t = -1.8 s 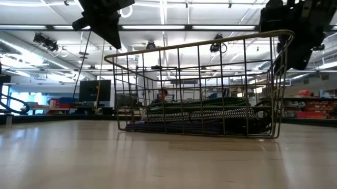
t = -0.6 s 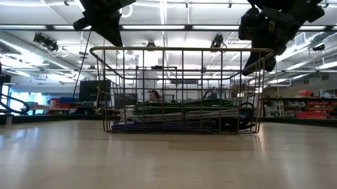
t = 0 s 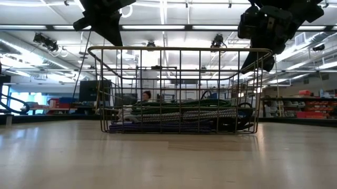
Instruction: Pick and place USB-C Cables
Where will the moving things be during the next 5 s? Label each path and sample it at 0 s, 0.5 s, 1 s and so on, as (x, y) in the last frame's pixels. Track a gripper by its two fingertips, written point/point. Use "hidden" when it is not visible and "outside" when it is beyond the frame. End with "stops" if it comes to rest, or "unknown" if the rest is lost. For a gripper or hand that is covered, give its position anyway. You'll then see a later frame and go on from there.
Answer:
robot's left gripper: (122, 48)/(122, 48) (123, 47)/(123, 47) (132, 42)/(133, 41) (132, 39)/(133, 39) (139, 20)/(140, 20) outside outside (120, 14)/(119, 13) (121, 25)/(121, 24) (121, 27)/(120, 26) (120, 29)/(120, 28)
robot's right gripper: (242, 72)/(242, 72) (241, 50)/(241, 50) (243, 11)/(243, 12) outside outside outside outside outside outside (276, 15)/(276, 15) (270, 27)/(270, 27)

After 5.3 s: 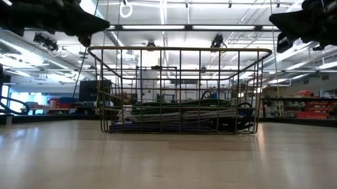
robot's left gripper: (112, 28)/(111, 27) (94, 26)/(93, 24) (92, 36)/(91, 35) (90, 53)/(89, 52) (92, 57)/(91, 56) (92, 57)/(91, 56) (91, 55)/(91, 54) (89, 54)/(88, 53) (90, 49)/(89, 48) stops
robot's right gripper: (269, 19)/(269, 19) (266, 24)/(265, 24) (264, 25)/(264, 25) (263, 32)/(263, 32) (259, 51)/(259, 51) (263, 47)/(262, 48) (287, 28)/(285, 29) (284, 28)/(282, 30) (280, 28)/(278, 29) (278, 29)/(278, 30) (271, 34)/(270, 35)

